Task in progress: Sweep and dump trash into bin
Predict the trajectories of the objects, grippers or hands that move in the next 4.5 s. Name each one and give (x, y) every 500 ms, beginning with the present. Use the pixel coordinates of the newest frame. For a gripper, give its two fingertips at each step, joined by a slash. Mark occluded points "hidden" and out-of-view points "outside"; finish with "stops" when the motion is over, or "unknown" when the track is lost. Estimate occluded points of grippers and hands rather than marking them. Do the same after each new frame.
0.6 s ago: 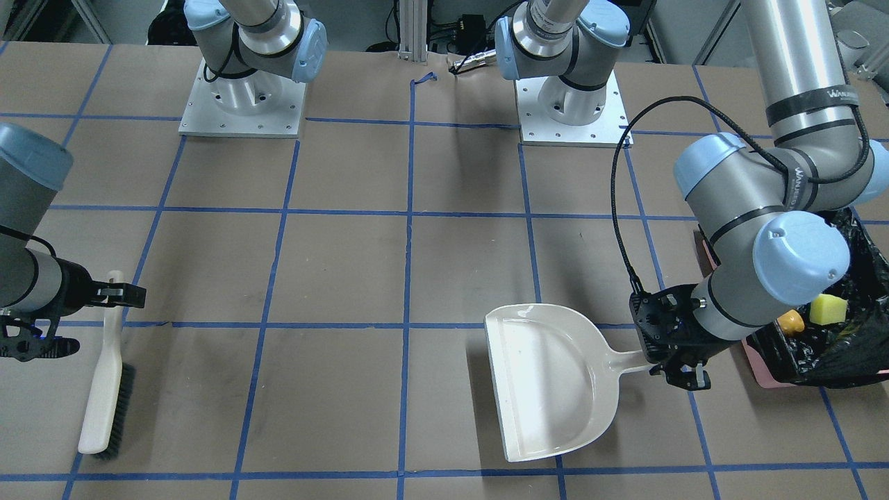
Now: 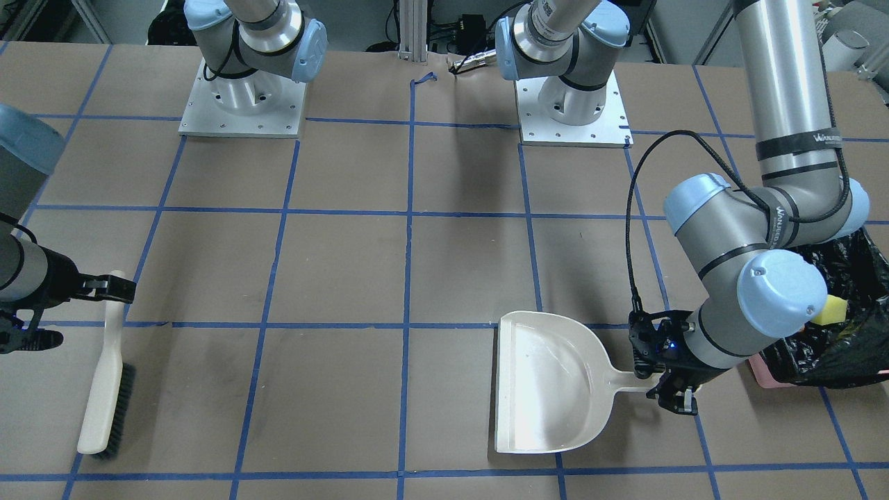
robot's left gripper: (648, 395)/(646, 375) (650, 401)/(647, 381) (657, 410)/(649, 370) (673, 389)/(649, 333) (682, 294)/(634, 247) (689, 202)/(624, 178) (666, 157)/(602, 155) (659, 147)/(597, 147) stops
robot's right gripper: (131, 297)/(73, 295) (109, 250)/(43, 244) (147, 189)/(73, 182) (180, 176)/(107, 175) (230, 163)/(157, 169) stops

